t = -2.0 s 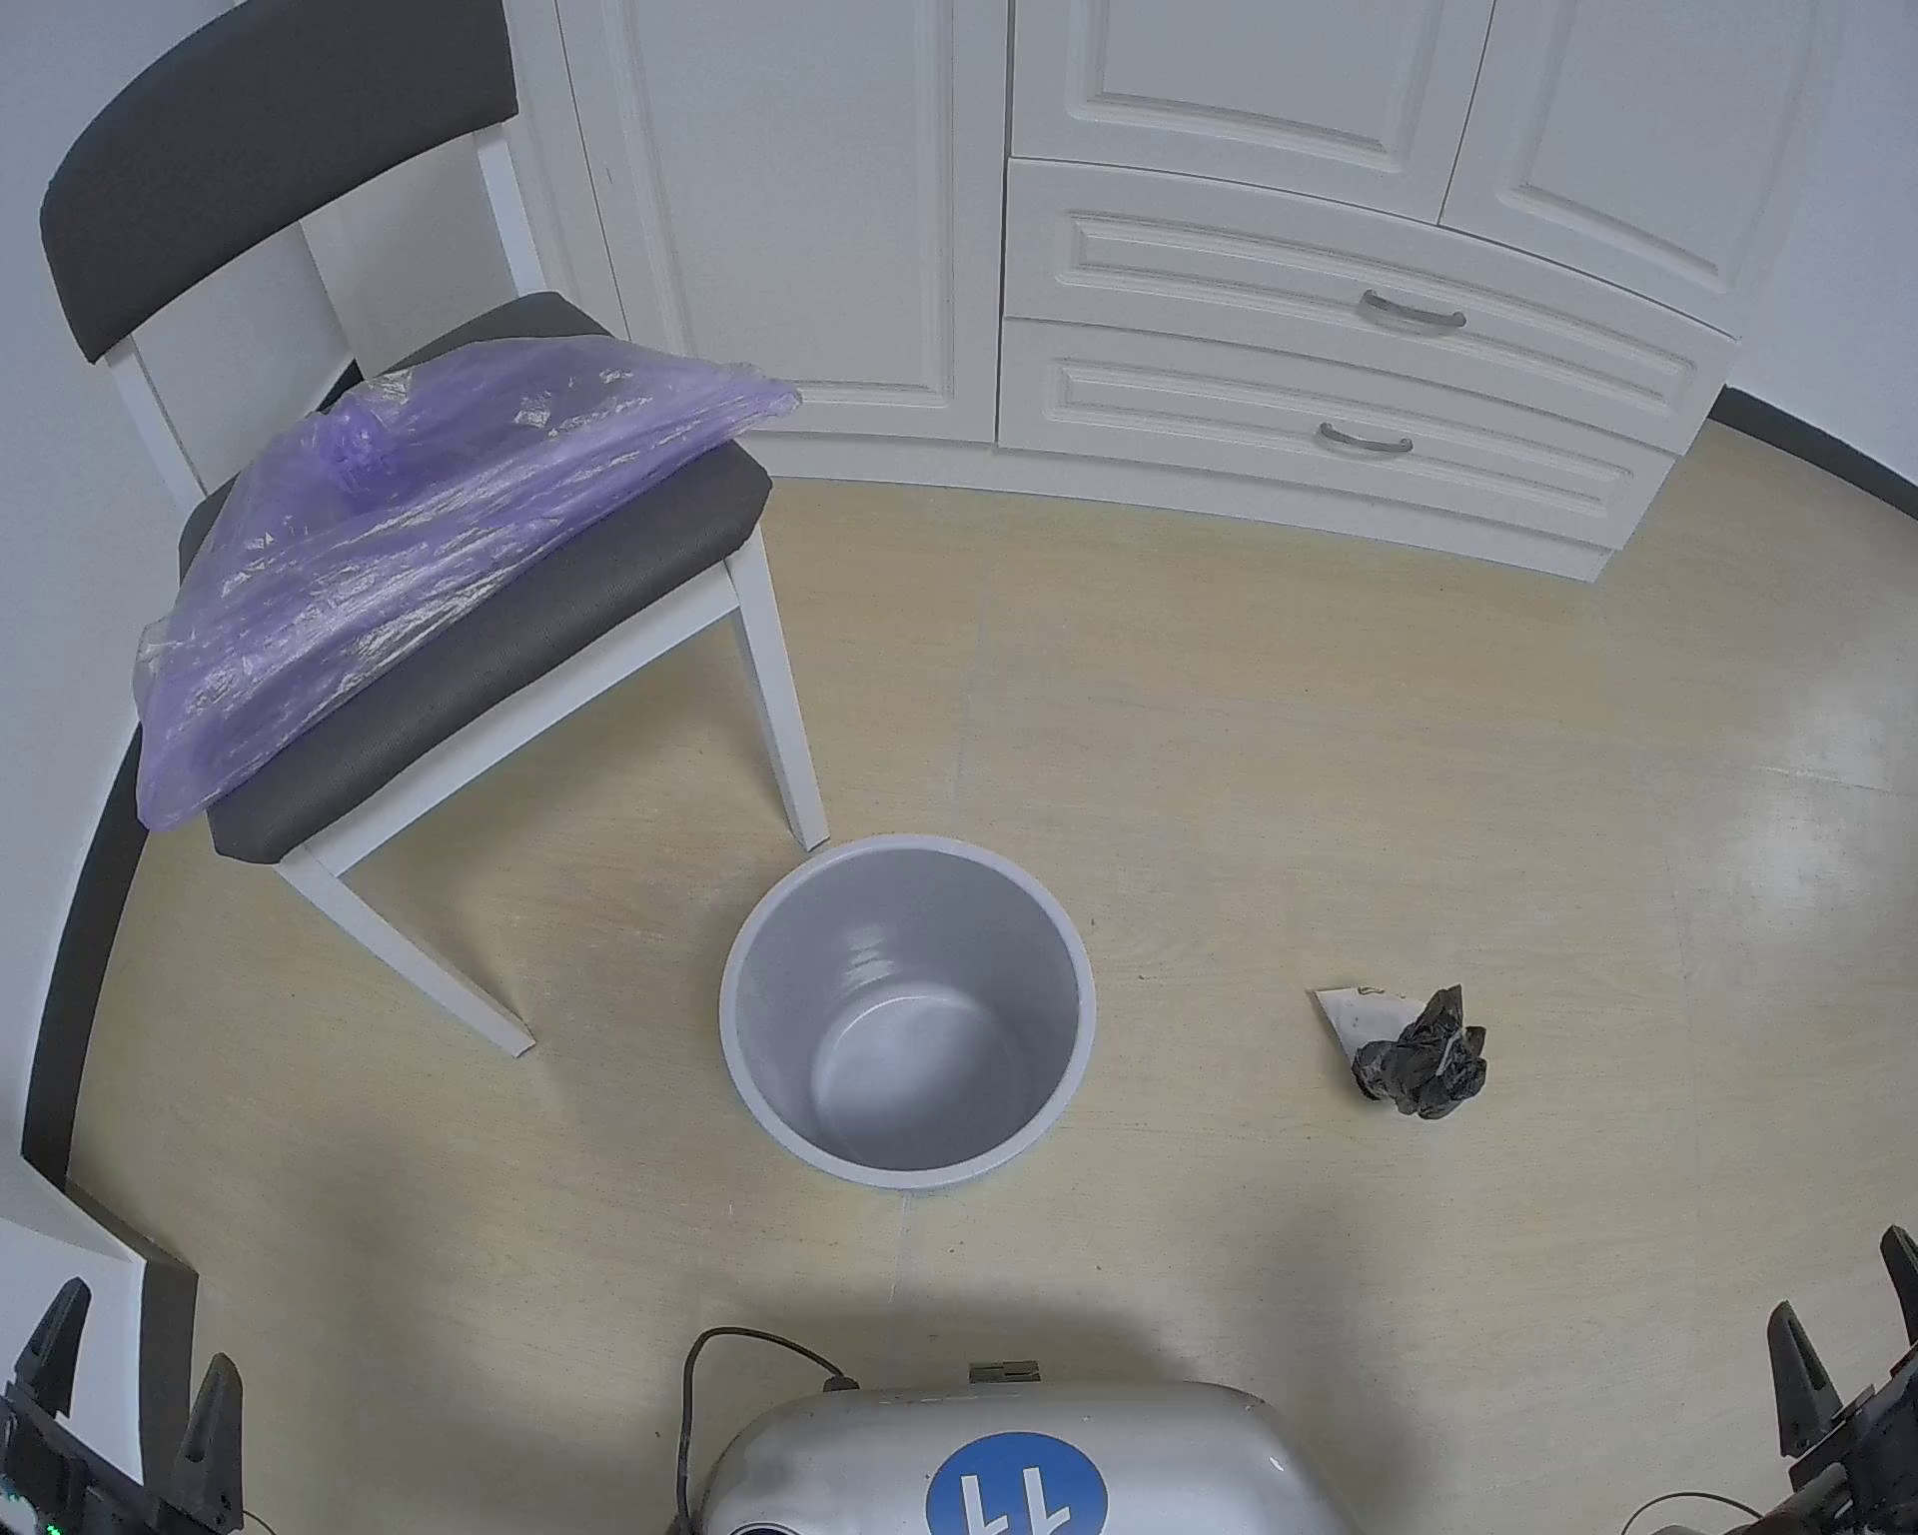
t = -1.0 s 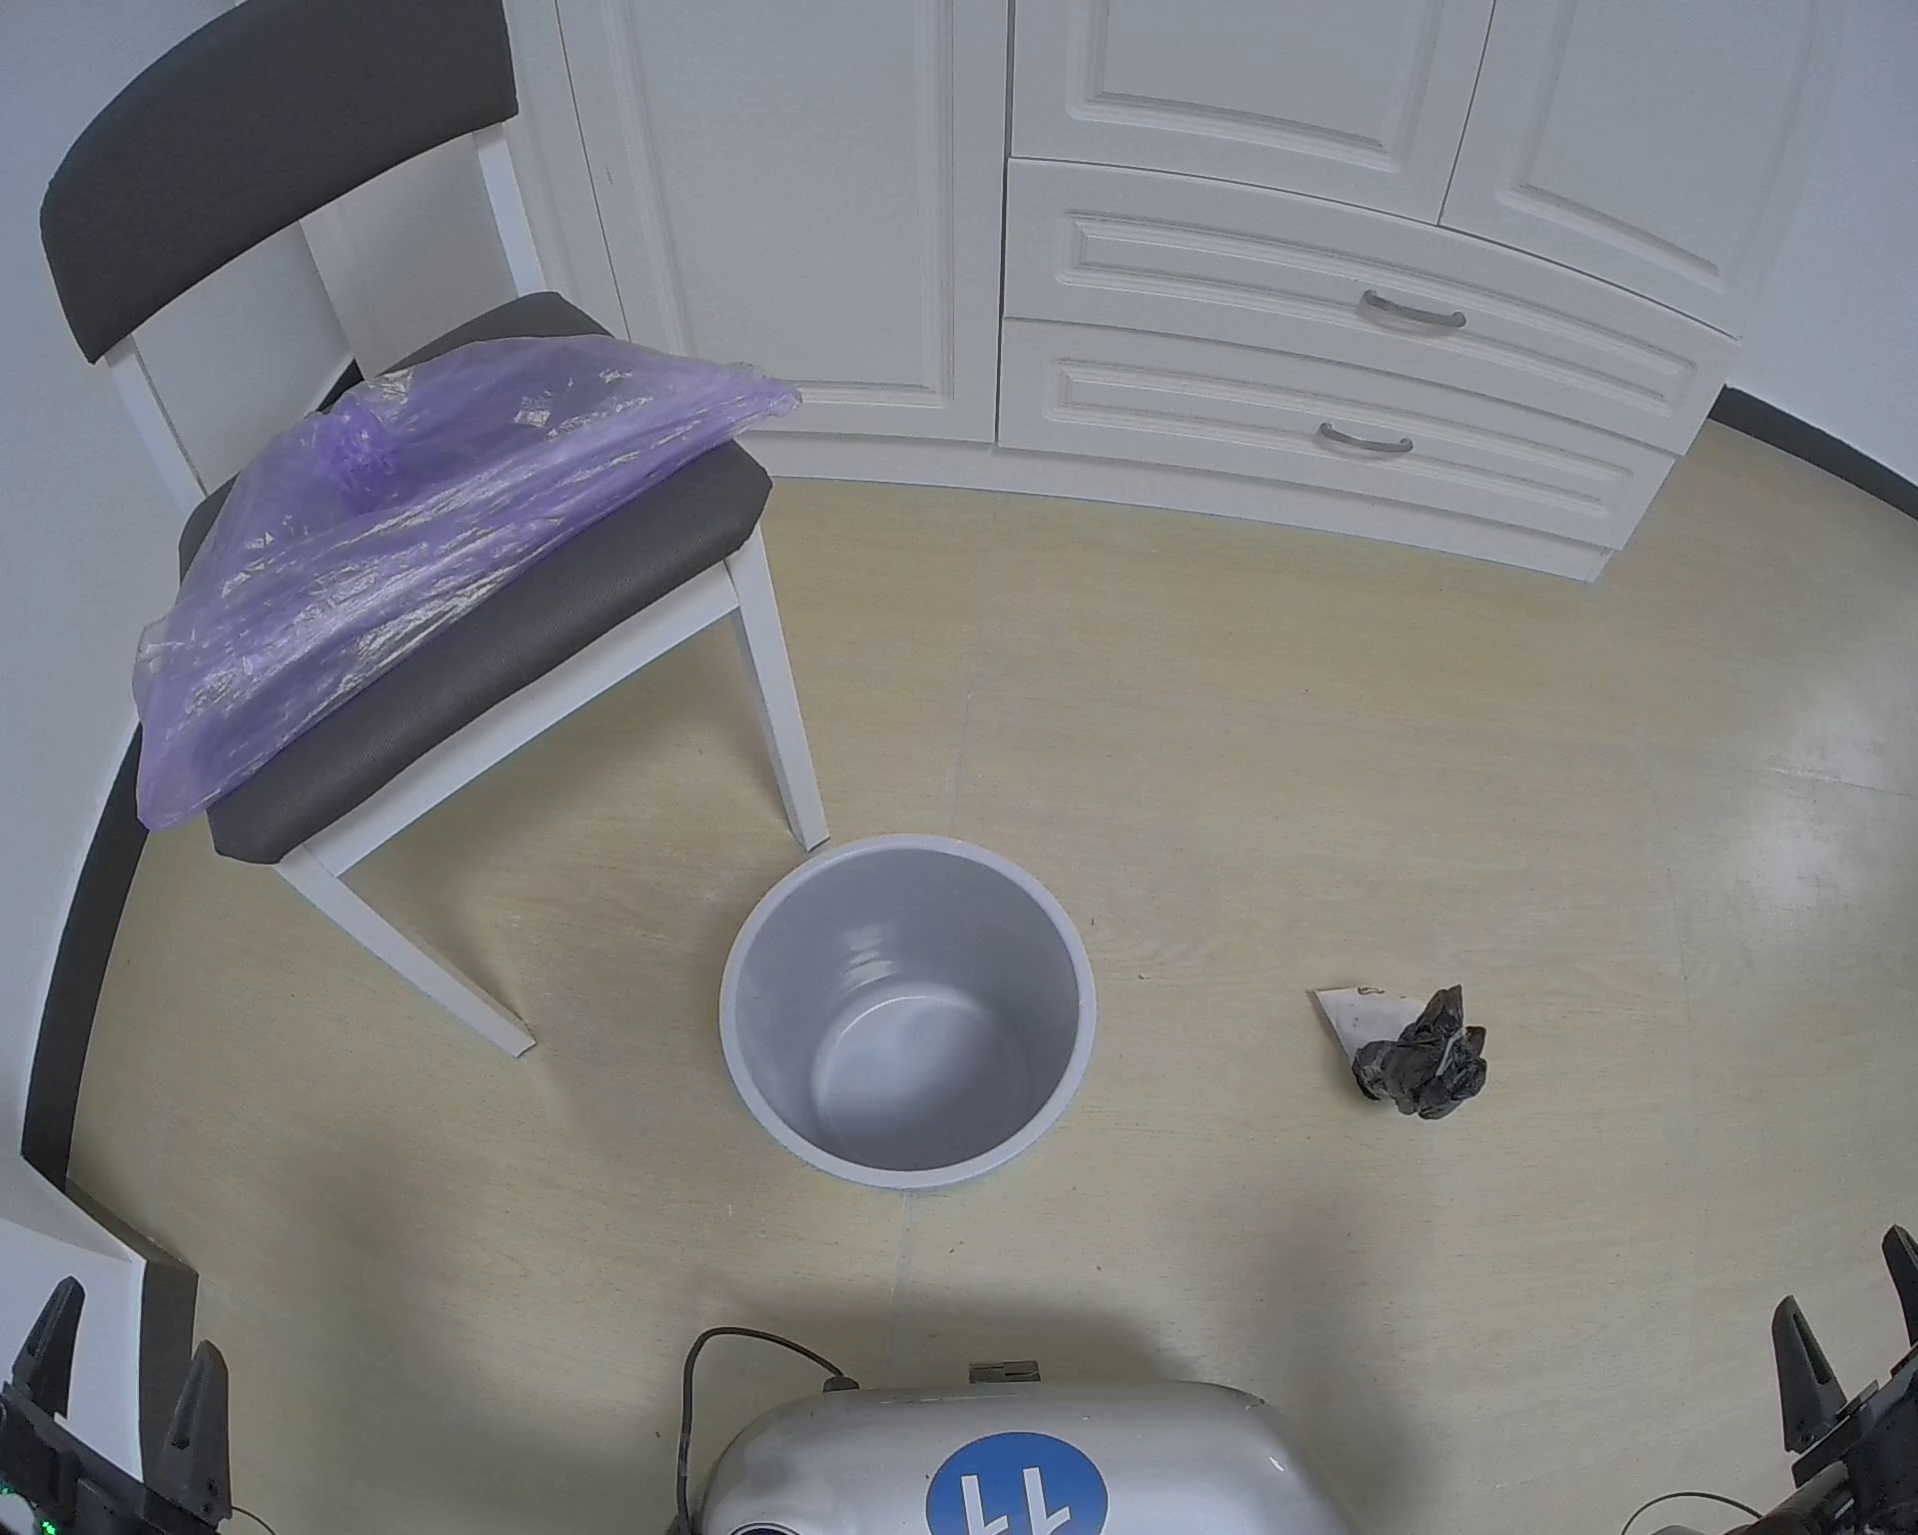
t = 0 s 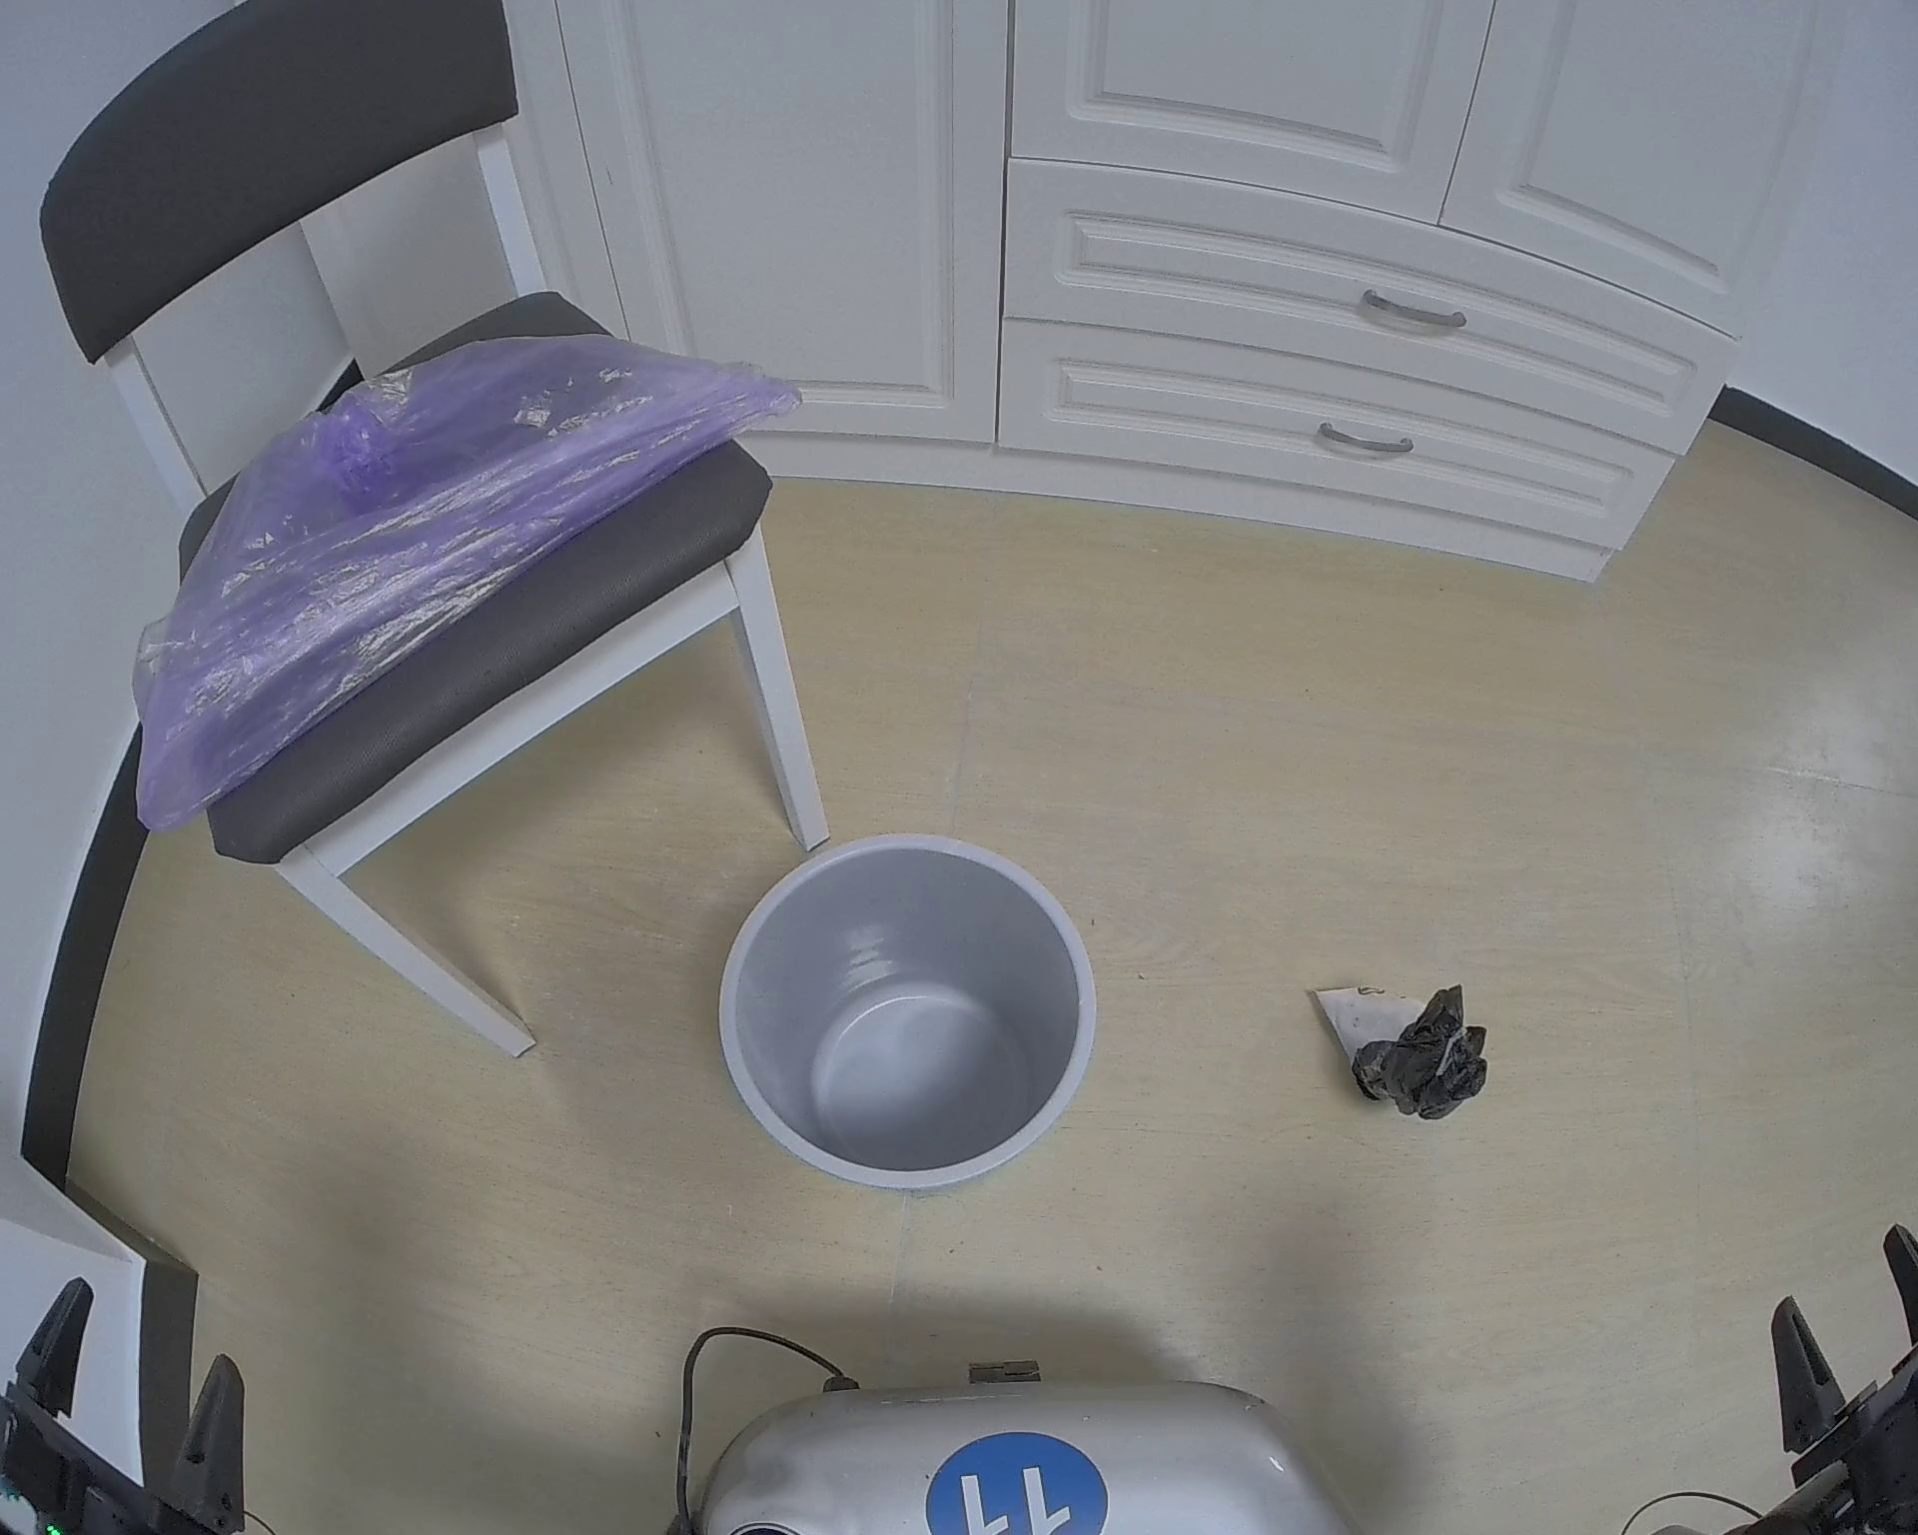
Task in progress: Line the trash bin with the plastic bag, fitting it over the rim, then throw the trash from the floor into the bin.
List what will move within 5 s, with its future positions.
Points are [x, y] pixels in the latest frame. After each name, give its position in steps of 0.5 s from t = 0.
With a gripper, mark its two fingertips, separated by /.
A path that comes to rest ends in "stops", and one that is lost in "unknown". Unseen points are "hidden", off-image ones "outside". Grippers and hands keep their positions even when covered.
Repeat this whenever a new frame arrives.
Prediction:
robot's left gripper: [86, 1287]/[223, 1358] [84, 1282]/[229, 1362] [76, 1285]/[211, 1347] [74, 1282]/[207, 1344] [12, 1229]/[139, 1300] outside/[115, 1209] outside/[95, 957] outside/[137, 968] outside/[114, 881] [45, 831]/[152, 868] [51, 812]/[156, 825]
robot's right gripper: [1787, 1305]/[1889, 1237] [1779, 1313]/[1889, 1234] [1786, 1306]/[1892, 1234] [1788, 1304]/[1894, 1229] [1859, 1251]/outside [1888, 1141]/outside [1870, 660]/outside [1769, 661]/[1873, 687] [1649, 731]/[1771, 750] [1581, 767]/[1712, 782] [1567, 785]/[1700, 796]

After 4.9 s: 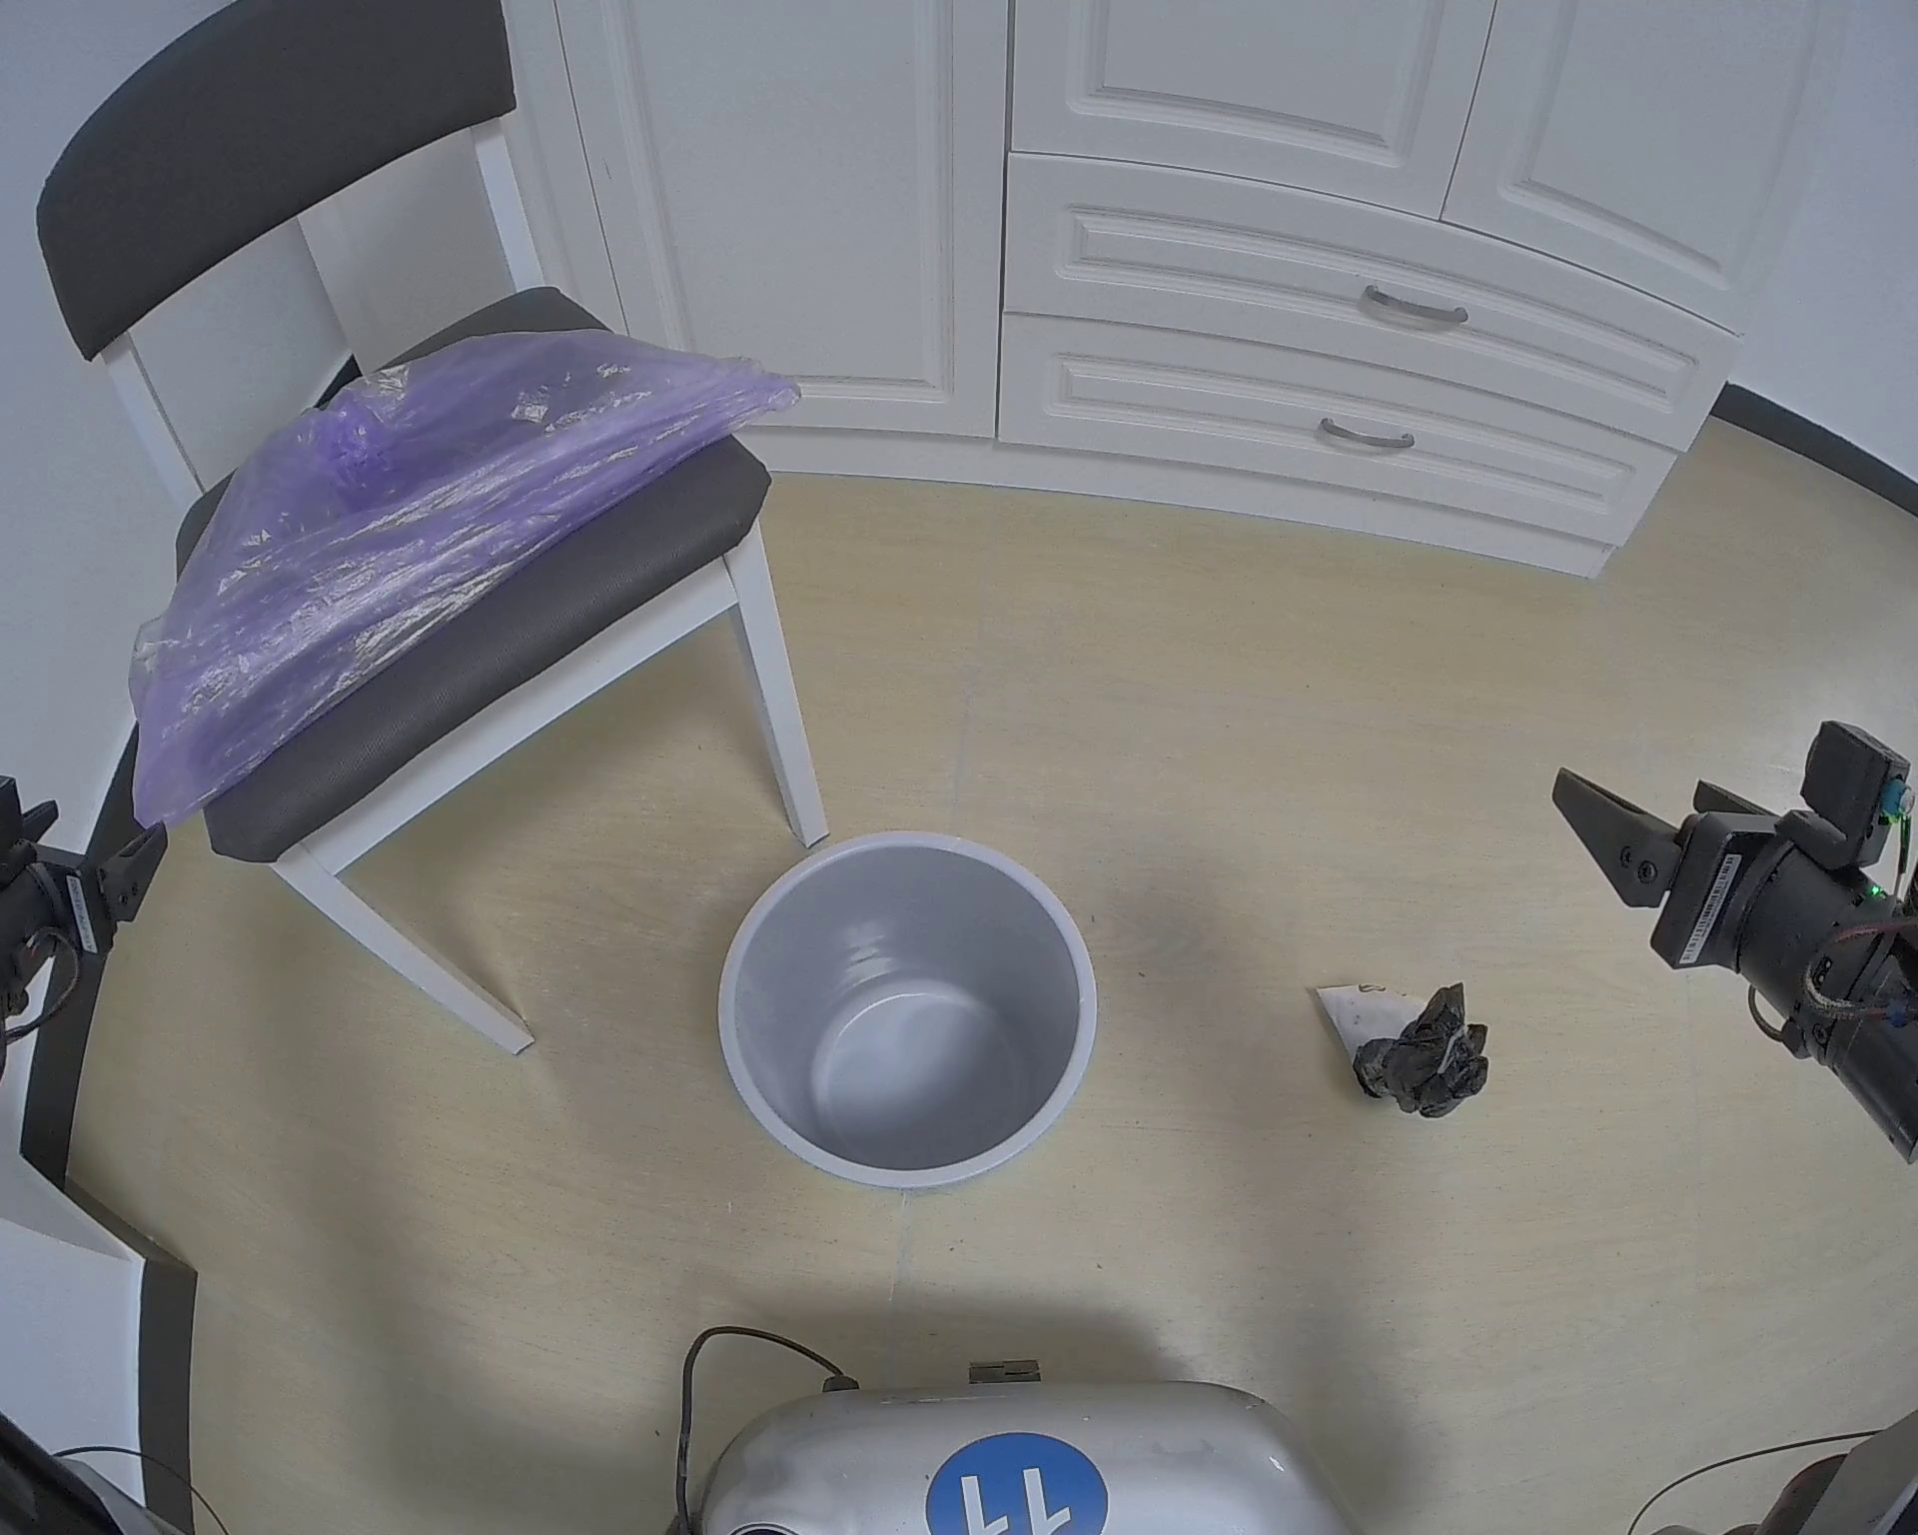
purple plastic bag: [414, 531] [412, 530] [411, 528] [410, 529] [408, 532] [405, 535] [455, 508] [560, 480] [592, 509] [631, 513] [683, 546]
robot's left gripper: [50, 813]/[154, 831] [63, 776]/[165, 768] [78, 731]/[182, 716] [83, 714]/[186, 692] [108, 703]/[145, 696] [125, 696]/[130, 695] [143, 661]/[149, 660] [289, 495]/[296, 495] [323, 473]/[332, 473] [422, 409]/[432, 407] [500, 309]/[511, 306]
robot's right gripper: [1568, 783]/[1700, 794] [1562, 793]/[1695, 800] [1584, 779]/[1714, 788] [1626, 740]/[1748, 758] [1627, 741]/[1749, 758] [1574, 763]/[1712, 764] [1533, 512]/[1690, 566] [1474, 692]/[1647, 683] [1423, 707]/[1608, 680] [1212, 917]/[1417, 851] [1077, 1060]/[1281, 975]

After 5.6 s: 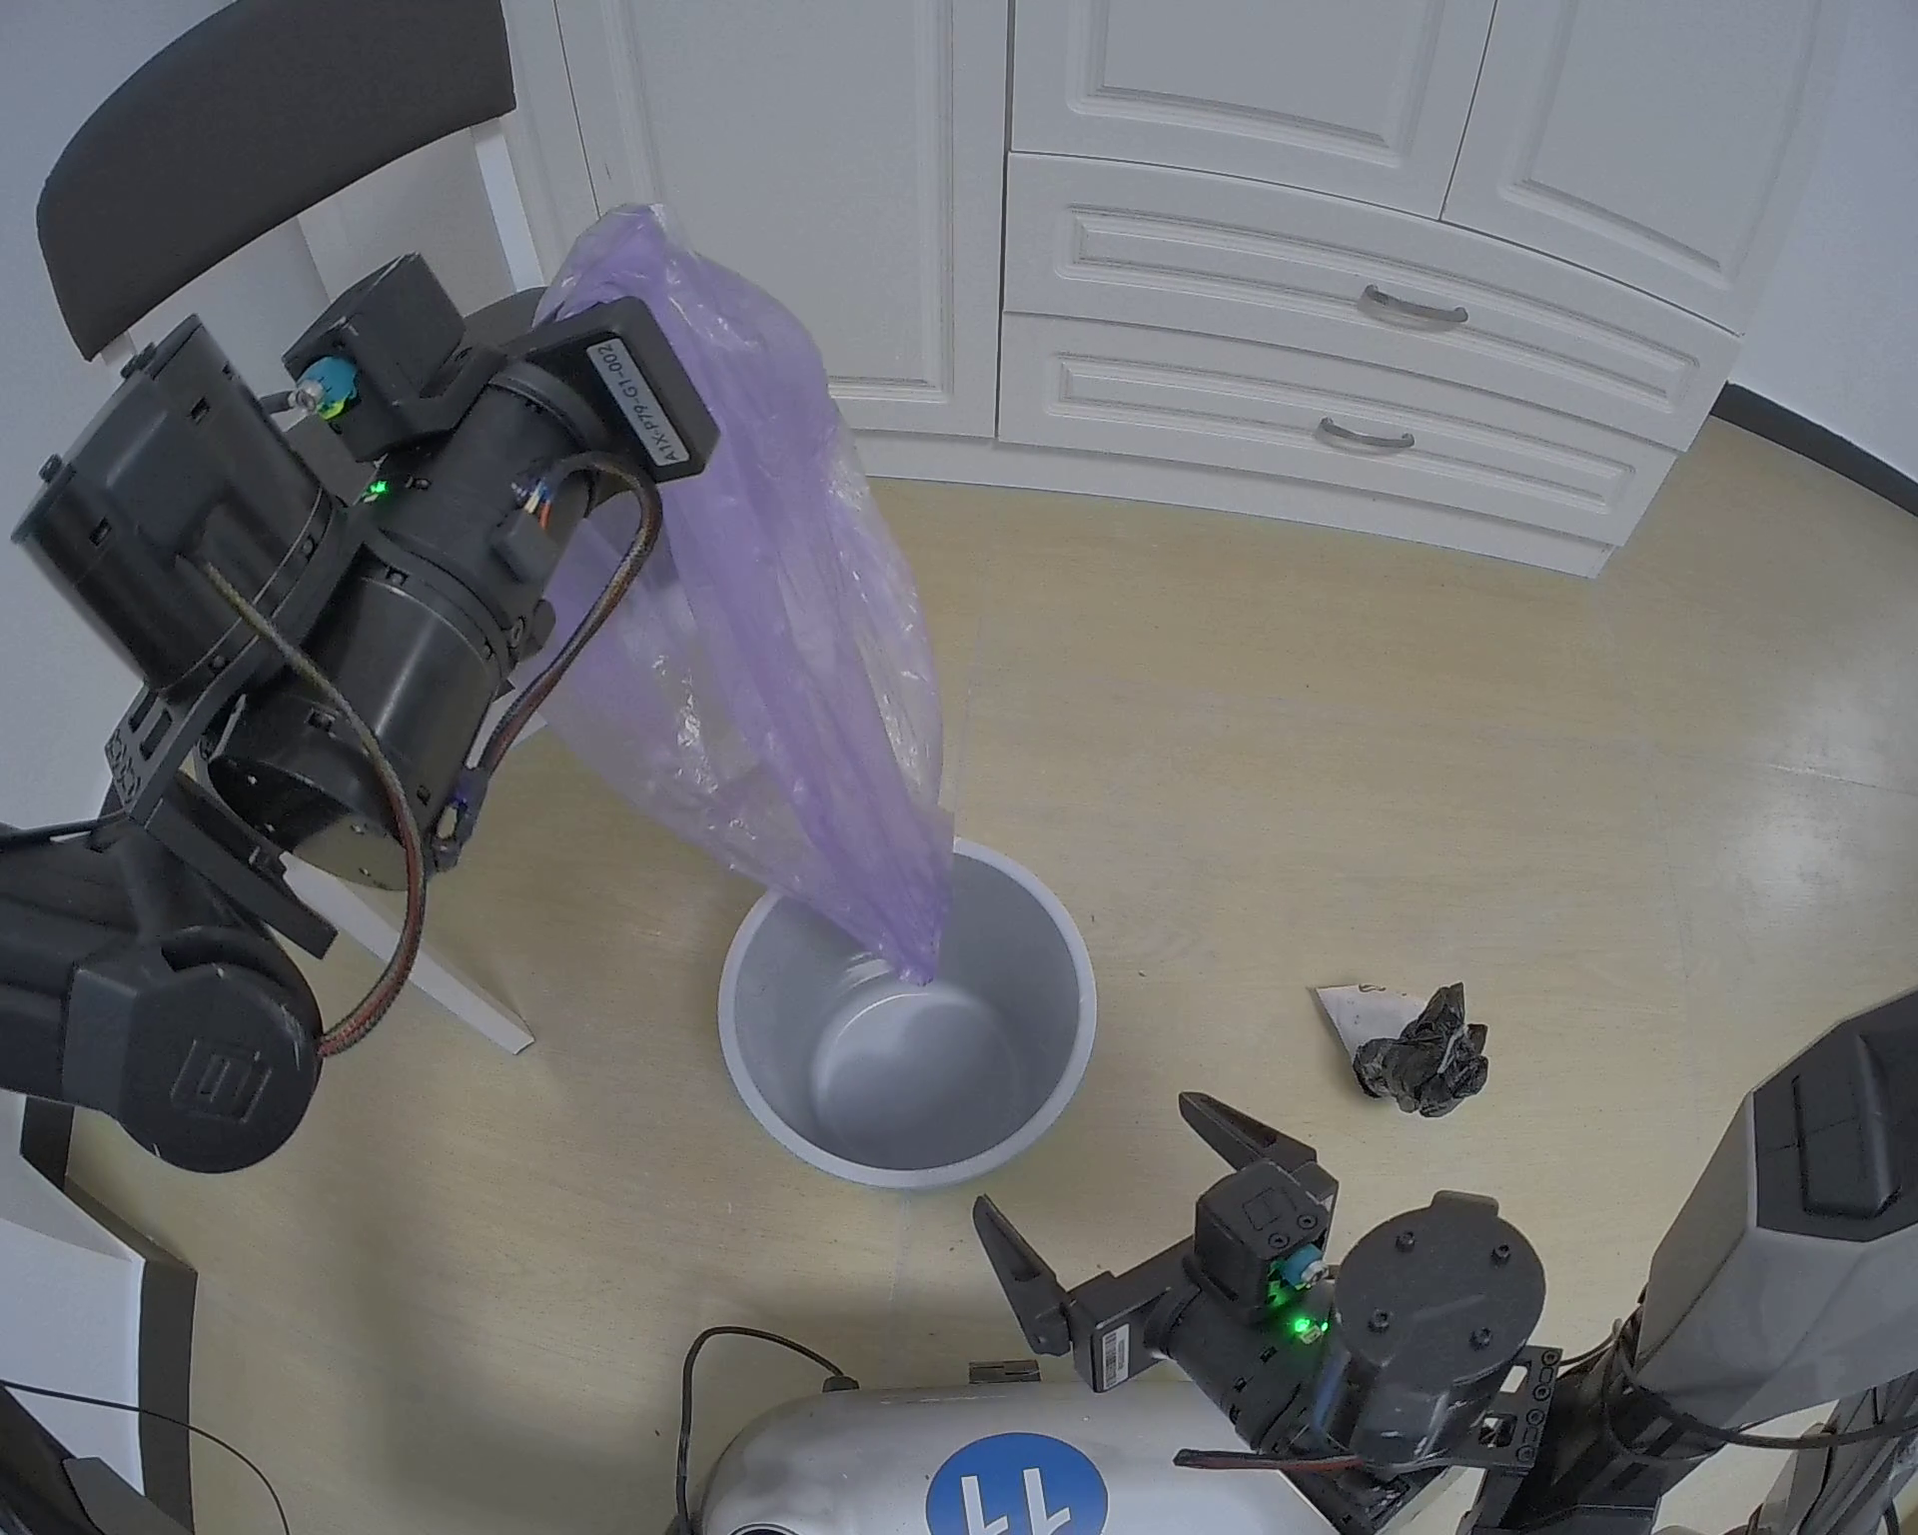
purple plastic bag: [746, 585] [780, 621] [812, 627] [827, 619] [834, 604] [840, 570] [841, 524] [839, 501] [839, 480] [852, 497] [853, 504]
robot's left gripper: [622, 285]/[634, 280] [669, 258]/[682, 252] [697, 255]/[711, 249] [713, 252]/[727, 246] [700, 223]/[715, 217] [702, 233]/[717, 227] [658, 192]/[672, 185] [638, 173]/[653, 166] [626, 155]/[641, 147] [622, 155]/[637, 147] [612, 149]/[627, 141]
robot's right gripper: [990, 1205]/[1184, 1106] [937, 1236]/[1128, 1144] [856, 1145]/[1053, 1096] [870, 1016]/[1062, 1009] [895, 968]/[1078, 985] [1023, 820]/[1194, 863] [1127, 698]/[1281, 764] [1098, 733]/[1214, 826] [1139, 697]/[1248, 796] [1132, 701]/[1232, 792] [1138, 804]/[1227, 866]

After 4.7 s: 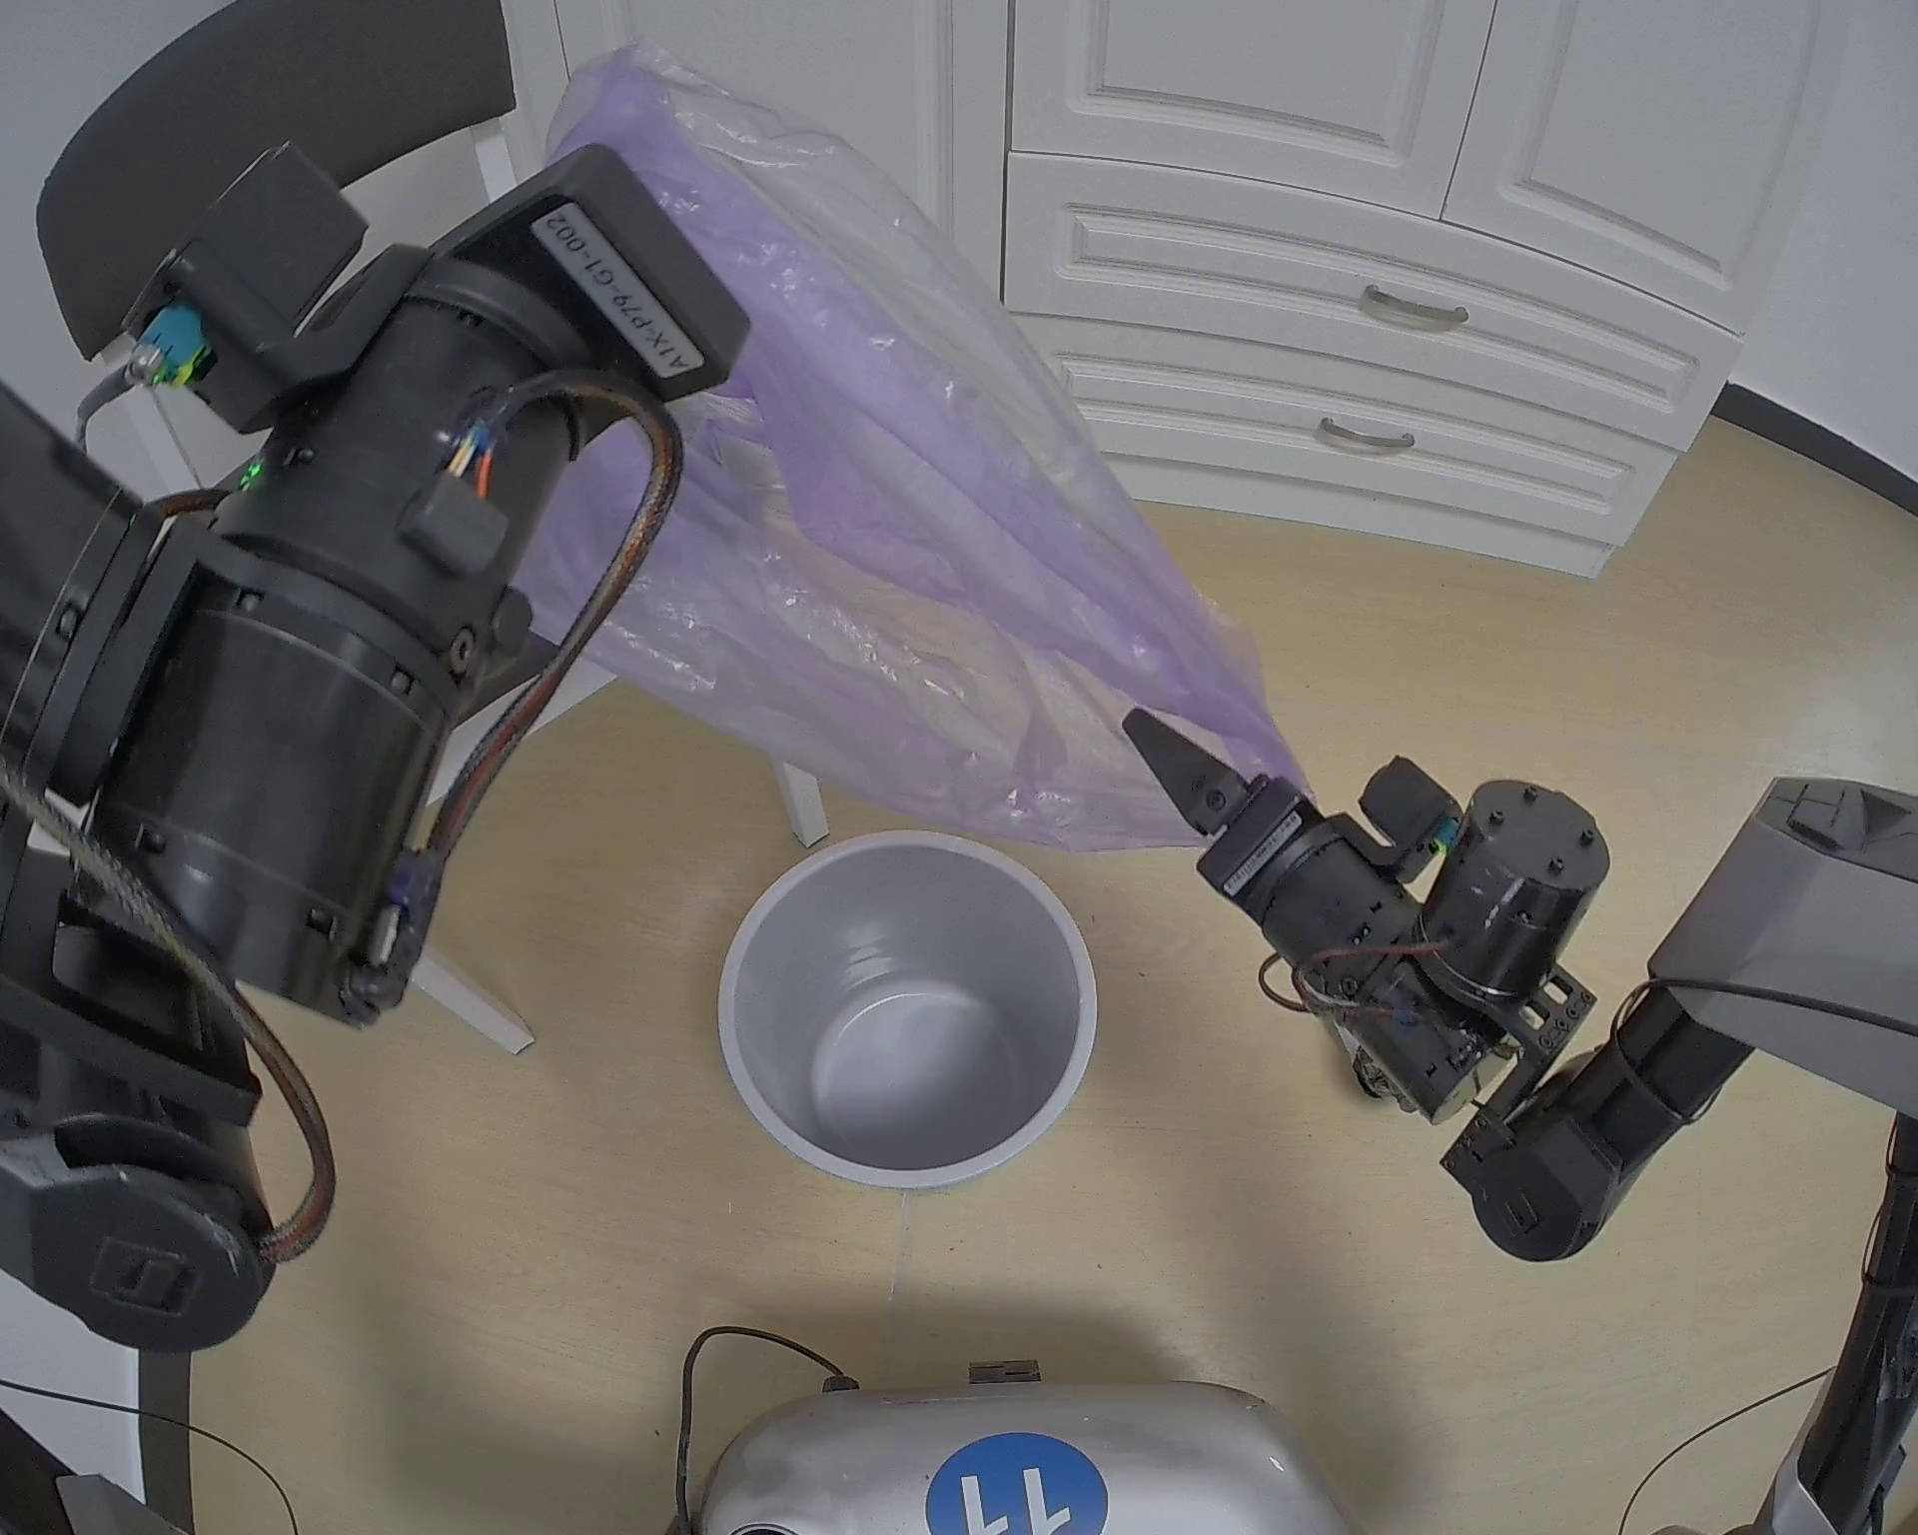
purple plastic bag: [857, 504] [850, 504] [843, 504] [851, 506] [880, 511] [908, 517] [979, 623] [1076, 797] [1151, 943] [1105, 941] [1047, 931]
robot's left gripper: [619, 153]/[634, 145] [612, 149]/[627, 141] [608, 152]/[623, 143] [601, 145]/[616, 137] [602, 147]/[617, 138] [618, 159]/[633, 151] [679, 342]/[695, 339] [734, 635]/[748, 639] [667, 786]/[679, 793] [599, 756]/[611, 762] [568, 745]/[579, 750]
robot's right gripper: [1137, 726]/[1223, 800] [1140, 805]/[1230, 865] [1162, 767]/[1263, 821] [1194, 731]/[1303, 782] [1199, 730]/[1305, 779] [1254, 726]/[1260, 729] [1325, 643]/[1332, 644] [1396, 720]/[1404, 720] [1528, 936]/[1536, 928] [1568, 1006]/[1576, 998] [1567, 1033]/[1575, 1026]

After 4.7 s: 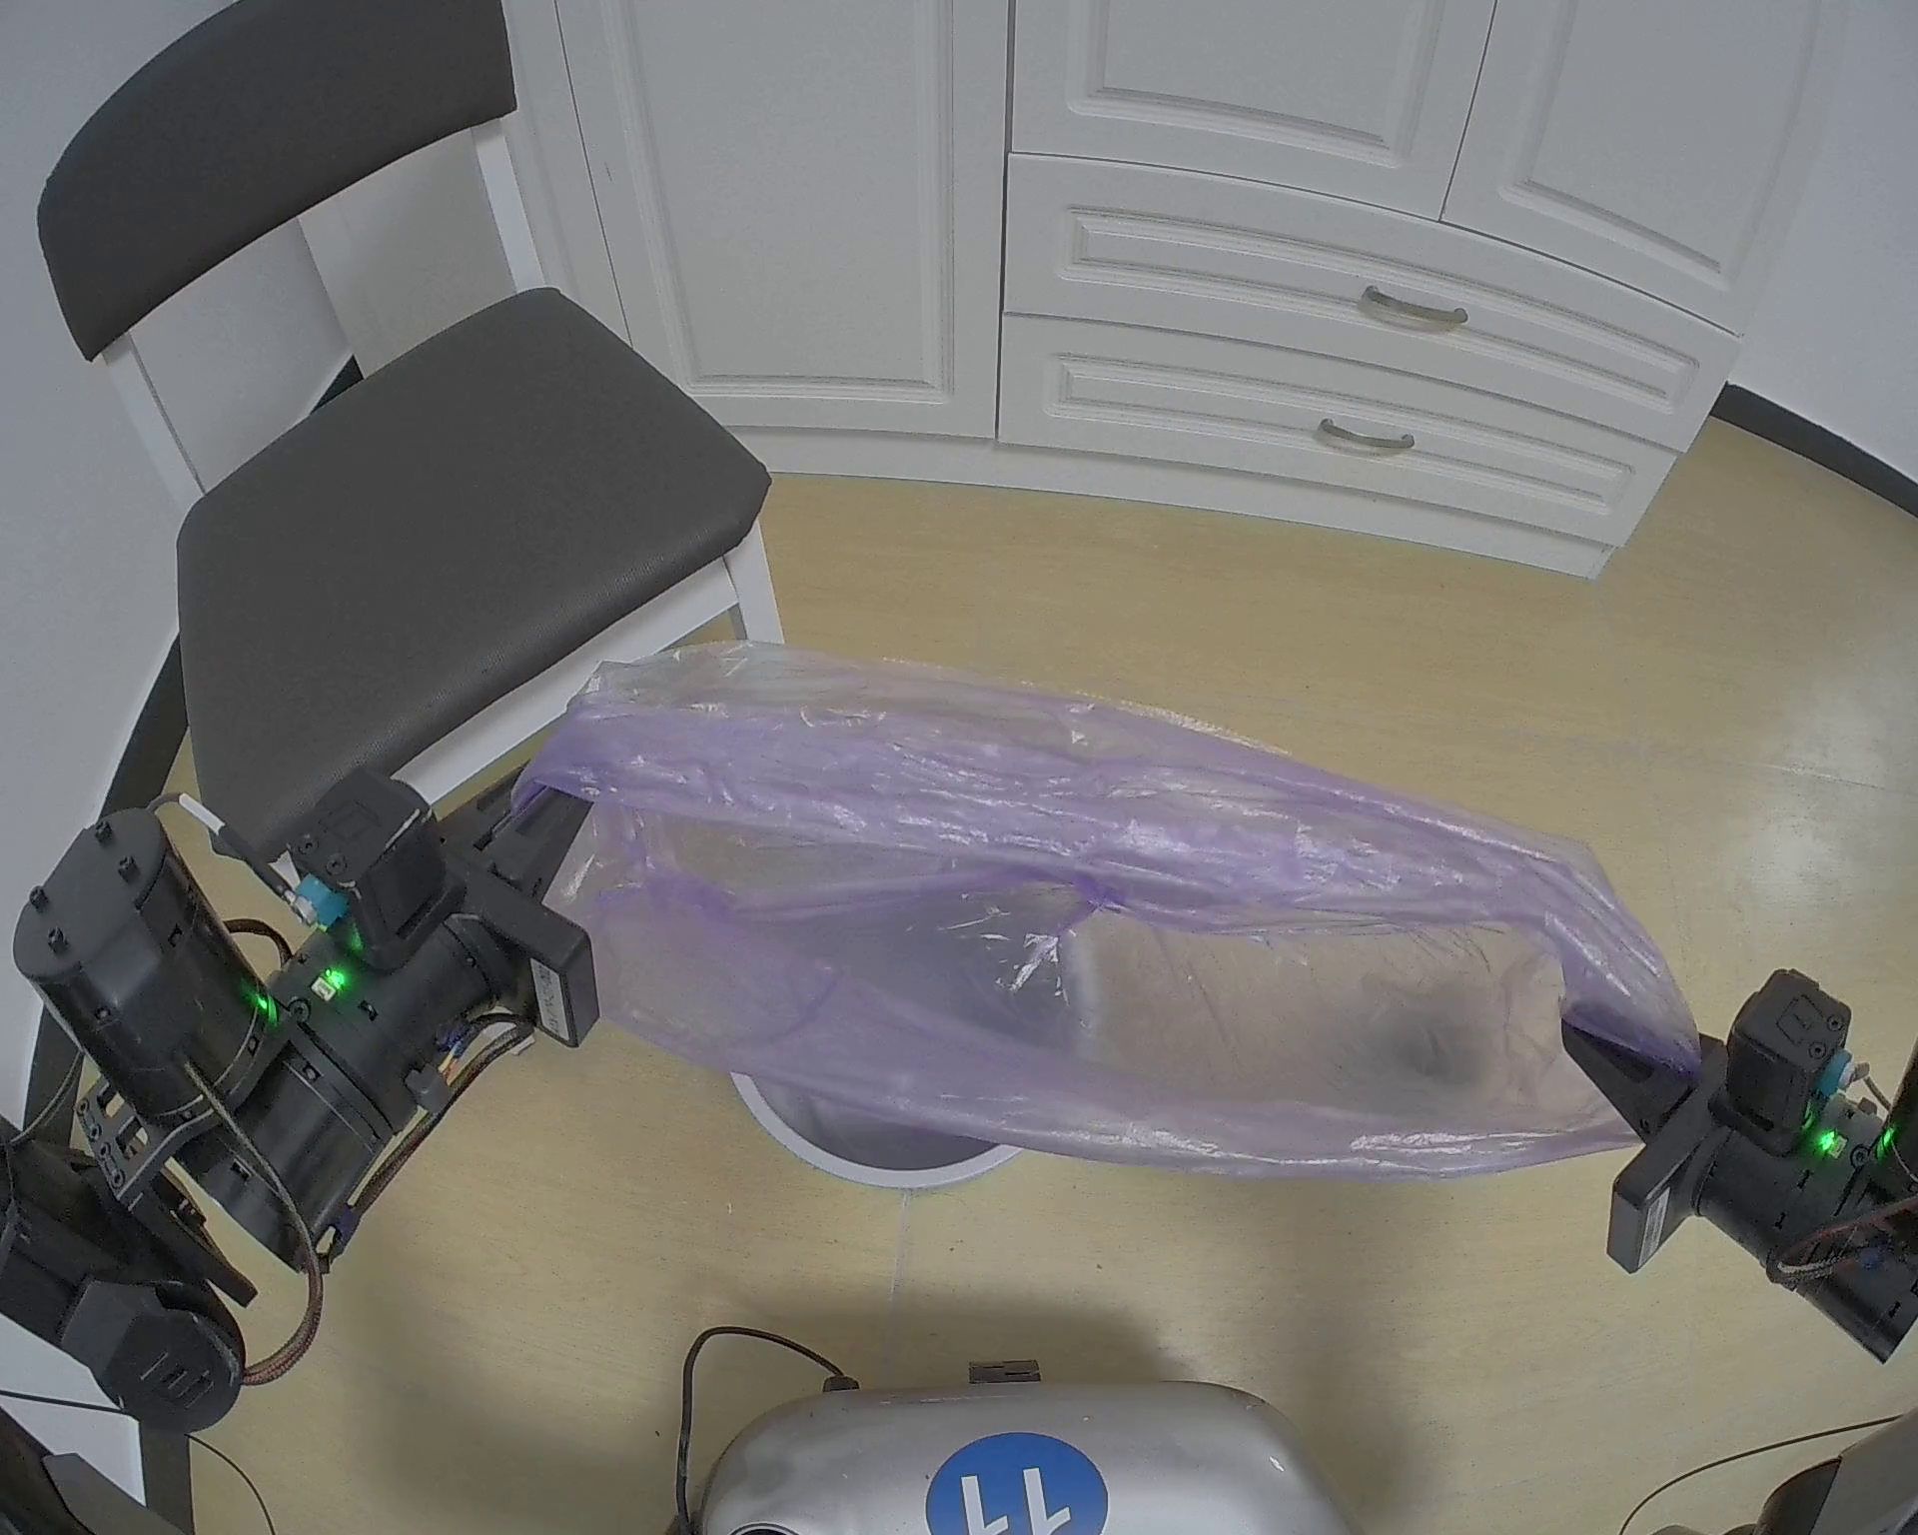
purple plastic bag: [1079, 929] [1025, 932] [1011, 937] [998, 941] [1007, 956] [1058, 947] [1046, 969] [1035, 991] [953, 995] [934, 1023] [923, 1037]
robot's left gripper: [582, 751]/[593, 757] [562, 736]/[573, 741] [542, 729]/[552, 733] [520, 744]/[530, 748] [515, 742]/[525, 746] [640, 730]/[651, 734] [847, 751]/[860, 755] [920, 755]/[933, 759] [893, 775]/[906, 779] [873, 816]/[886, 821] [872, 838]/[885, 844]
robot's right gripper: [1572, 1025]/[1580, 1017] [1551, 1022]/[1559, 1016] [1515, 1014]/[1523, 1009] [1526, 1022]/[1533, 1018] [1534, 1021]/[1541, 1016] [1490, 884]/[1499, 881] [1313, 878]/[1322, 874] [1140, 909]/[1151, 905] [1029, 913]/[1040, 911] [1001, 963]/[1011, 960] [999, 984]/[1009, 982]

